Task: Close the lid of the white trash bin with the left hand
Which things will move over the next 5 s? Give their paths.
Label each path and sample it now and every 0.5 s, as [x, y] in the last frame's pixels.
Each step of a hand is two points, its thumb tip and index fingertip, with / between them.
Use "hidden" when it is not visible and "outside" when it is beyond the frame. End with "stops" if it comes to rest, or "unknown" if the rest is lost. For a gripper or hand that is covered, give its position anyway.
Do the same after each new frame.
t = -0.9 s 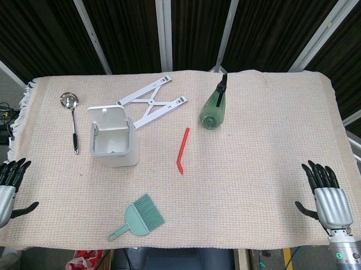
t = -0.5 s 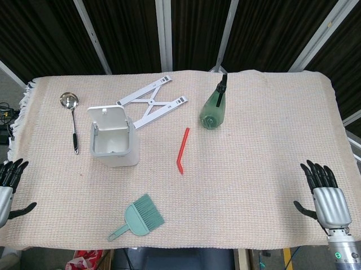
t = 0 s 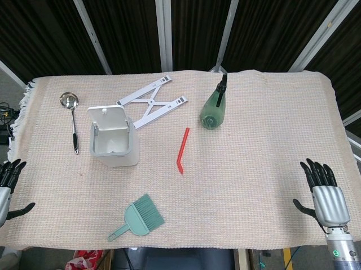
left robot hand: [34, 204]/[26, 162] [32, 177]/[27, 143] [50, 139]/[57, 112] [72, 123]/[81, 99] [90, 121]/[99, 101] [98, 122]/[107, 106] [97, 129]/[107, 117] [95, 143]/[106, 132] [96, 154]/[107, 144] [98, 156]/[109, 146] [91, 163]/[98, 136]

